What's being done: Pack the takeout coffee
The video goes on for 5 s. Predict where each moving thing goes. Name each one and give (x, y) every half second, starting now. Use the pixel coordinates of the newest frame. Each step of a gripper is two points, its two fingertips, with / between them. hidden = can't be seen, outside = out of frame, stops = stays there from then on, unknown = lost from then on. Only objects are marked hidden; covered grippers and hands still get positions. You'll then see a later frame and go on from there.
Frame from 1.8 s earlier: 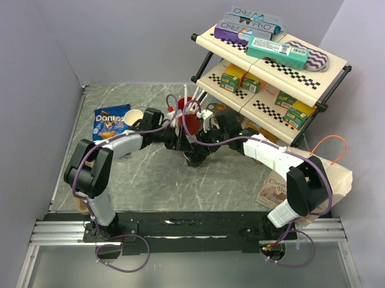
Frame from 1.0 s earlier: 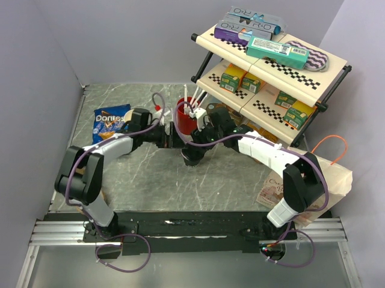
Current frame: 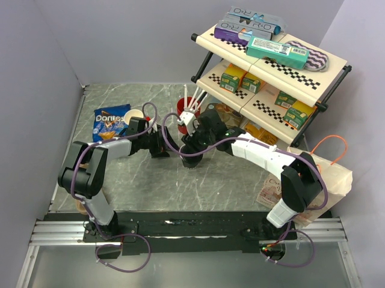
black coffee cup: (191, 157) (192, 157) (194, 155) (198, 155) stops
black cup lid: (192, 152) (192, 151) (192, 148) (195, 148) (196, 149) (197, 150) (198, 151) stops
robot's left gripper: (170, 155)/(180, 150) (170, 156)/(181, 151) (171, 157)/(181, 152) (171, 157)/(182, 151) (171, 155)/(181, 150) (172, 155)/(182, 149) (175, 147)/(184, 142) (177, 145)/(186, 141) (181, 149)/(190, 145) (186, 151)/(194, 147) (186, 151)/(195, 147)
robot's right gripper: (188, 150)/(194, 141) (185, 148)/(191, 139) (182, 146)/(188, 136) (184, 147)/(189, 138) (187, 147)/(192, 138) (194, 150)/(200, 140) (198, 150)/(204, 140) (200, 151)/(206, 141) (201, 151)/(208, 141) (202, 149)/(210, 141) (204, 146)/(208, 143)

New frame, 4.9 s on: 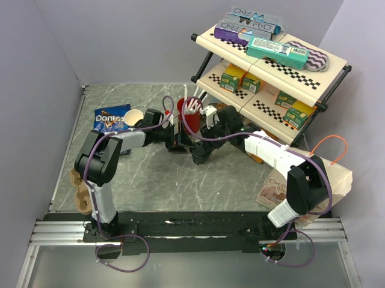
black coffee cup: (200, 154) (200, 154) (198, 157) (197, 158) (198, 158) (198, 159) (197, 160) (196, 161) (194, 161) stops
black cup lid: (200, 150) (200, 150) (198, 153) (197, 154) (198, 154) (198, 155) (197, 156) (196, 157) (194, 157) stops
robot's left gripper: (186, 151)/(195, 147) (186, 151)/(195, 147) (187, 151)/(195, 148) (187, 151)/(195, 148) (188, 151)/(195, 149) (188, 155)/(196, 154) (189, 156)/(197, 155) (190, 159)/(196, 158) (189, 159)/(194, 157) stops
robot's right gripper: (203, 147)/(209, 142) (204, 145)/(208, 143) (201, 151)/(210, 145) (200, 163)/(211, 154) (199, 162)/(210, 156) (199, 159)/(209, 158) (201, 159)/(207, 159) (201, 161)/(206, 161) (200, 159)/(204, 159) stops

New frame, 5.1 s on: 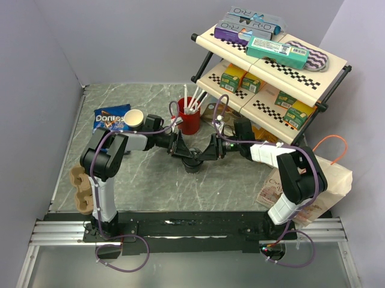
black coffee cup: (192, 161) (193, 159) (194, 159) (193, 160) (193, 161) (193, 161) (192, 161) (192, 160) (182, 158) (161, 156) (148, 152)
black cup lid: (192, 157) (193, 155) (194, 155) (193, 157) (193, 157) (193, 157) (192, 158) (192, 156) (181, 154) (160, 152) (147, 148)
robot's left gripper: (189, 159)/(193, 157) (189, 154)/(193, 154) (182, 149)/(189, 149) (166, 131)/(176, 137) (92, 151)/(109, 151) (77, 171)/(87, 168) (74, 162)/(92, 157) (94, 139)/(111, 138) (94, 142)/(112, 142) (90, 146)/(109, 146) (83, 142)/(104, 143)
robot's right gripper: (198, 159)/(201, 158) (197, 158)/(203, 156) (199, 156)/(209, 152) (203, 149)/(213, 141) (207, 150)/(218, 141) (202, 149)/(212, 136) (205, 169)/(208, 151) (198, 173)/(199, 155) (185, 170)/(188, 154) (161, 167)/(163, 151) (144, 160)/(148, 145)

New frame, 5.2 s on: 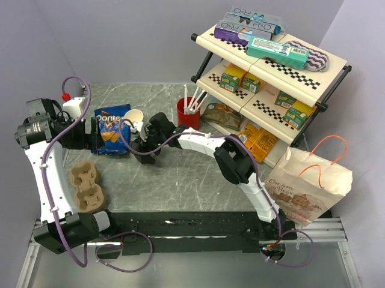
cardboard cup carrier: (87, 187) (87, 187) (87, 187) (87, 187) (87, 184) (84, 178) (79, 169) (82, 177) (78, 173) (91, 170) (91, 170)
robot's left gripper: (83, 143)/(104, 144) (77, 148)/(100, 149) (78, 183)/(97, 179) (80, 184)/(90, 181) (82, 185)/(90, 183) (78, 174)/(85, 172) (73, 167)/(80, 165) (76, 176)/(83, 174) (66, 169)/(73, 168) (78, 173)/(83, 172) (82, 165)/(89, 163)
robot's right gripper: (142, 163)/(146, 147) (151, 167)/(157, 152) (166, 165)/(171, 147) (171, 166)/(177, 149) (174, 166)/(180, 149) (177, 167)/(183, 150) (182, 166)/(188, 149) stops

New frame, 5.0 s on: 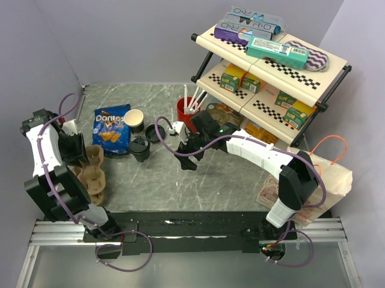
cardboard cup carrier: (91, 170) (92, 170) (95, 170) (92, 170) (90, 170) (90, 170) (88, 168) (78, 164) (71, 163) (68, 153) (72, 151)
robot's left gripper: (82, 165)/(89, 163) (85, 169)/(94, 166) (89, 168)/(92, 167) (85, 170)/(97, 167) (85, 170)/(94, 168) (84, 169)/(95, 168) (85, 170)/(93, 169) (72, 167)/(80, 166) (65, 167)/(73, 166) (63, 153)/(72, 152) (67, 150)/(75, 149)
robot's right gripper: (182, 168)/(188, 151) (183, 169)/(189, 151) (183, 169)/(189, 151) (183, 169)/(189, 152) (182, 168)/(188, 151) (182, 167)/(187, 150) (181, 167)/(187, 150) (181, 167)/(187, 150) (182, 158)/(188, 140) (282, 113)/(304, 101) (326, 148)/(354, 136)

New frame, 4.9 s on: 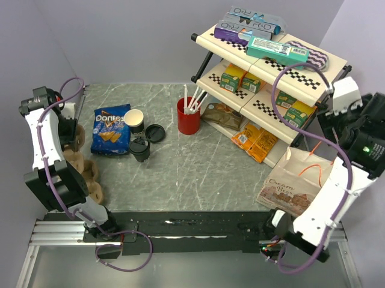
cardboard cup carrier: (72, 151) (74, 151) (76, 149) (78, 148) (81, 143) (101, 136) (141, 128) (181, 121) (196, 121) (184, 126) (198, 138)
paper bag with orange handles: (306, 185) (306, 185) (302, 185) (288, 172) (238, 176) (210, 169) (208, 163) (206, 156) (206, 151) (204, 150) (204, 147)
robot's left gripper: (66, 150)/(74, 150) (68, 150)/(76, 149) (70, 148)/(78, 148) (72, 145)/(80, 145) (75, 144)/(83, 144) (90, 123)/(97, 125) (125, 106)/(130, 112) (175, 107)/(177, 117) (194, 120)/(196, 131) (180, 121)/(183, 131) (192, 135)/(192, 144)
robot's right gripper: (332, 130)/(362, 120) (323, 158)/(346, 145) (323, 171)/(337, 158) (315, 159)/(315, 159) (260, 155)/(260, 155) (234, 157)/(234, 157) (233, 145)/(233, 145) (230, 143)/(230, 143) (229, 143)/(229, 143) (225, 140)/(225, 140) (224, 138)/(224, 138)

